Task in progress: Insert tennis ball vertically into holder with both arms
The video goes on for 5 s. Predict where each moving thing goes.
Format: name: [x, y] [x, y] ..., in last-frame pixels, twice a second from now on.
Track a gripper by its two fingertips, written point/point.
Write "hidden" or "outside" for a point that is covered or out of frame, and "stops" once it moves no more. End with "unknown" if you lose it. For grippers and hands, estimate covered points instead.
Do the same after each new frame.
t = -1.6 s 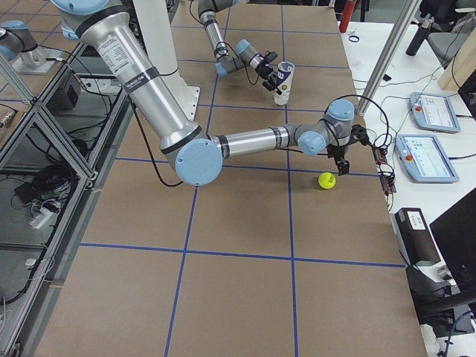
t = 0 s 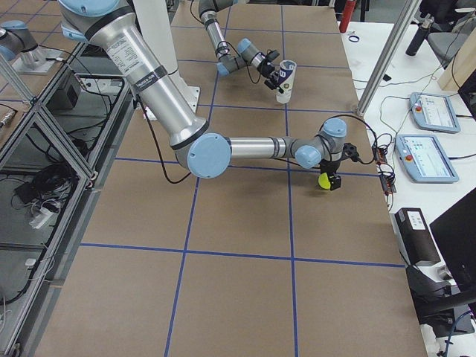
yellow tennis ball: [326, 181] [327, 150] [327, 120] [324, 90] [301, 63] [289, 50] [288, 55] [288, 59] [287, 64] [286, 68] [284, 78]
robot's right gripper: [323, 174]/[332, 189] [325, 173]/[332, 184] [332, 140]/[338, 151] [324, 79]/[325, 92] [299, 43]/[298, 55] [288, 47]/[287, 58] [289, 51]/[288, 62] [289, 56]/[288, 66] [290, 58]/[288, 69] [290, 56]/[288, 71] [290, 54]/[288, 69]

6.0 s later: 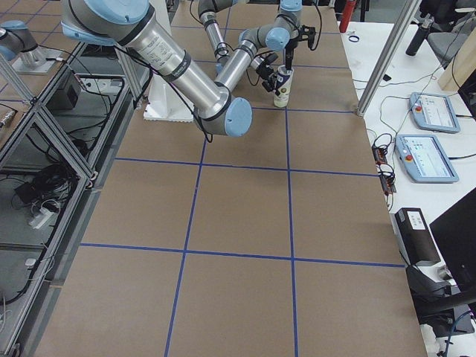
robot's left gripper: [289, 85]/[280, 94] [290, 84]/[281, 93] [289, 82]/[279, 90] [281, 75]/[271, 83] [274, 66]/[264, 73] [290, 38]/[281, 44] [297, 13]/[292, 20] outside/[292, 2] outside/[284, 0] outside/[278, 3] outside
robot's right gripper: [290, 55]/[288, 70] [290, 54]/[289, 69] [290, 53]/[289, 69] [291, 53]/[289, 68] [295, 60]/[293, 76] [301, 91]/[302, 108] [304, 136]/[309, 154] [297, 179]/[305, 200] [284, 212]/[292, 237] [274, 232]/[280, 258] [276, 230]/[281, 257]

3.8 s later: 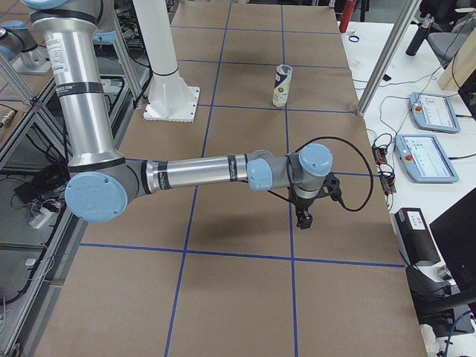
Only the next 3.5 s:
robot's left gripper: outside outside/[279, 3] outside/[275, 0] outside stops
robot's right gripper: [290, 203]/[298, 226] [275, 229]/[281, 254] [275, 231]/[280, 258] [276, 230]/[280, 256] [270, 219]/[273, 245] [265, 216]/[267, 242] [266, 215]/[269, 241] [268, 213]/[270, 240]

